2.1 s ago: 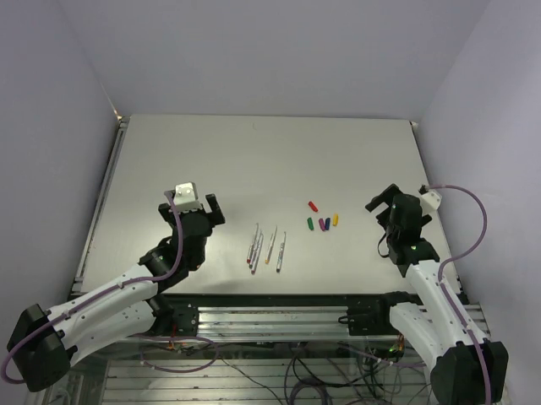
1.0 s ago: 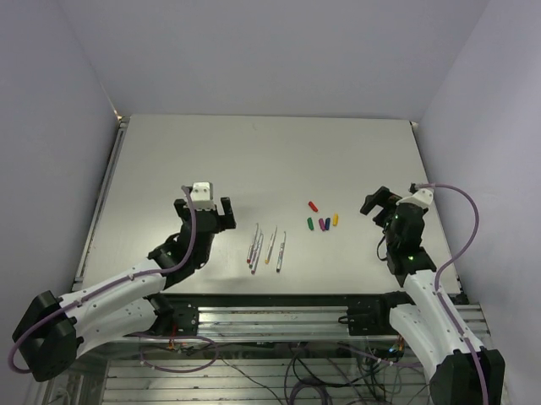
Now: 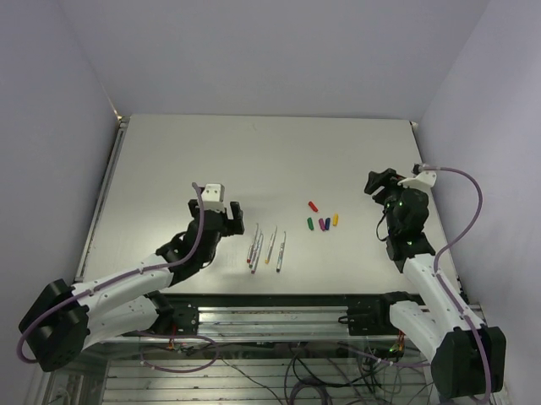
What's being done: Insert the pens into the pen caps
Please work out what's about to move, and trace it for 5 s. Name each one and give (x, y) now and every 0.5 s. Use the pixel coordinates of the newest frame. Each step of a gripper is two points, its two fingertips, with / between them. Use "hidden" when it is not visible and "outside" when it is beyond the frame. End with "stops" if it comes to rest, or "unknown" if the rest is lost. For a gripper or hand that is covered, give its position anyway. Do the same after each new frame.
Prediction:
robot's left gripper: (215, 209)/(241, 211) (227, 229)/(249, 232) (246, 237)/(251, 238) (244, 239)/(252, 241) (244, 241)/(253, 244) (242, 243)/(251, 245) (241, 243)/(251, 245) (242, 241)/(250, 243) (243, 241)/(248, 242) stops
robot's right gripper: (372, 172)/(389, 179) (368, 178)/(383, 184) (368, 180)/(382, 186) (367, 182)/(382, 187) (367, 182)/(382, 187) (367, 182)/(382, 187) (366, 183)/(382, 188) (366, 184)/(381, 189) (365, 185)/(381, 191) (364, 186)/(380, 192) (343, 182)/(355, 183)

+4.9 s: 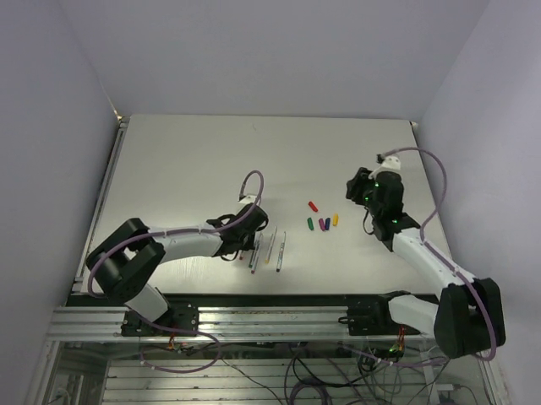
white pen with red end: (249, 239) (245, 237) (250, 237) (257, 236) (257, 236) (257, 236) (263, 228) (280, 221) (289, 212) stops
red pen cap: (313, 206) (313, 206) (313, 206) hidden hidden hidden hidden (305, 174) (304, 173) (298, 175) (295, 176)
robot's left gripper: (247, 241)/(247, 241) (245, 237)/(245, 237) (250, 237)/(250, 237) (257, 237)/(257, 237) (258, 237)/(258, 237) (257, 237)/(257, 237) (263, 230)/(263, 230) (280, 222)/(280, 222) (289, 214)/(289, 214) stops
robot's right gripper: (348, 182)/(359, 184) (320, 191)/(332, 191) (310, 198)/(320, 196) (307, 204)/(317, 202) (308, 205)/(318, 203) (311, 204)/(312, 203) (312, 188)/(313, 188) (306, 169)/(307, 169) (305, 169)/(305, 169) (297, 172)/(298, 172) (297, 172)/(298, 171)

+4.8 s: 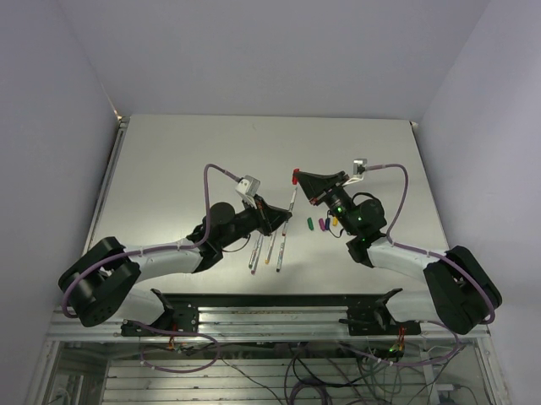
white pen with red end: (289, 212) (289, 210) (289, 210) (289, 210) (288, 209) (286, 208) (285, 208) (282, 209) (274, 209) (267, 206) (257, 196)
red pen cap: (295, 176) (296, 176) (296, 176) (297, 177) (295, 179) (291, 182) (287, 185) (282, 189) (273, 189) (266, 187) (253, 175)
robot's left gripper: (291, 214)/(291, 214) (290, 212)/(290, 212) (290, 213)/(290, 213) (289, 212)/(289, 212) (289, 212)/(289, 212) (289, 209)/(289, 209) (287, 207)/(287, 207) (283, 209)/(283, 209) (274, 208)/(274, 208) (267, 204)/(267, 204) (258, 195)/(258, 195)
robot's right gripper: (296, 172)/(297, 172) (298, 171)/(298, 171) (298, 172)/(299, 172) (298, 173)/(299, 173) (296, 175)/(297, 174) (292, 177)/(293, 177) (288, 182)/(289, 181) (282, 187)/(283, 187) (273, 188)/(274, 188) (265, 186)/(266, 186) (253, 185)/(261, 182)

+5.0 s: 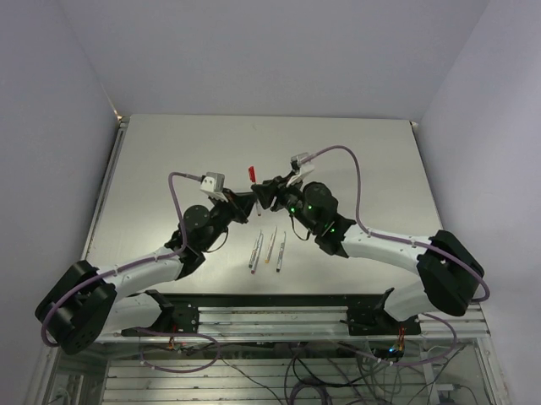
white pen with red end: (256, 194) (239, 202) (231, 200) (238, 190) (241, 187) hidden hidden (241, 187) stops
red pen cap: (252, 174) (238, 186) hidden (243, 172) (243, 172) hidden hidden (243, 172) stops
robot's left gripper: (257, 194)/(257, 194) (240, 204)/(240, 204) (230, 198)/(230, 198) (238, 189)/(238, 189) (238, 187)/(248, 186) (229, 189)/(248, 187) (237, 226)/(256, 230) (236, 240)/(254, 245) (240, 246)/(255, 252) (248, 246)/(255, 248) (250, 251)/(250, 251)
robot's right gripper: (253, 185)/(263, 181) (290, 159)/(318, 160) (316, 173)/(339, 177) (317, 179)/(338, 183) (315, 180)/(336, 184) (316, 181)/(335, 185) (324, 191)/(340, 195) (329, 199)/(343, 204) (330, 200)/(344, 205) (327, 199)/(341, 204) (327, 205)/(339, 210)

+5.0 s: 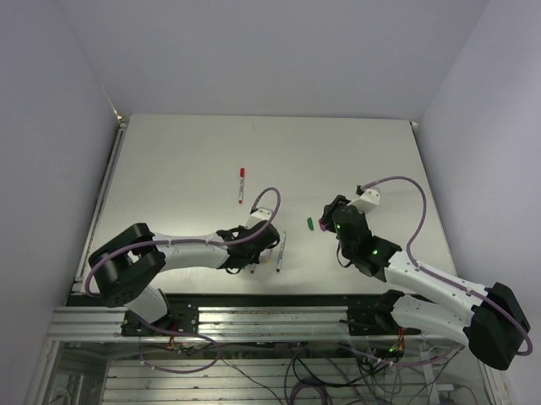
white pen with green end: hidden hidden (253, 197) (257, 198) (259, 200) (257, 203) (257, 205) (259, 207) (272, 210) (288, 212) (295, 212)
green pen cap: (310, 224) (310, 224) (310, 224) (310, 224) hidden hidden hidden hidden (304, 190) (308, 185) (312, 181)
robot's left gripper: (250, 251)/(250, 251) (251, 220)/(251, 220) (252, 201)/(252, 201) (257, 201)/(257, 201) (258, 204)/(258, 204) (257, 206)/(257, 206) (257, 208)/(257, 208) (258, 208)/(258, 208) (273, 211)/(273, 211) (289, 214)/(289, 214) (296, 215)/(296, 215)
robot's right gripper: (327, 206)/(339, 210) (317, 205)/(324, 206) (309, 216)/(315, 216) (307, 215)/(314, 216) (306, 220)/(312, 220) (301, 222)/(307, 222) (301, 220)/(302, 220) (303, 217)/(305, 217) (305, 183)/(306, 183) (311, 179)/(312, 179) (315, 174)/(316, 175)

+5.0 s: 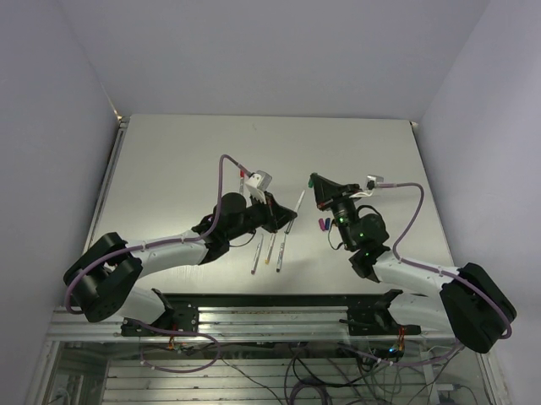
white pen with green end: (296, 212) (298, 211) (298, 211) (298, 211) (296, 211) (295, 210) (293, 213) (289, 212) (284, 210) (274, 198) (265, 183)
green pen cap: (312, 181) (309, 181) (308, 182) (308, 183) (304, 185) (299, 188) (292, 192) (288, 192) (283, 191) (272, 178) (265, 166)
robot's left gripper: (296, 215)/(296, 215) (298, 215)/(298, 215) (298, 215)/(298, 215) (298, 215)/(298, 215) (295, 215)/(295, 215) (296, 212)/(296, 212) (293, 215)/(293, 215) (288, 212)/(288, 212) (285, 211)/(285, 211) (275, 204)/(275, 204) (266, 185)/(266, 185)
robot's right gripper: (315, 174)/(316, 175) (312, 175)/(313, 175) (311, 177)/(312, 177) (311, 177)/(312, 177) (308, 179)/(309, 179) (300, 183)/(301, 183) (292, 189)/(293, 189) (287, 188)/(288, 188) (284, 188)/(285, 188) (284, 174)/(293, 172) (309, 183)/(319, 184)

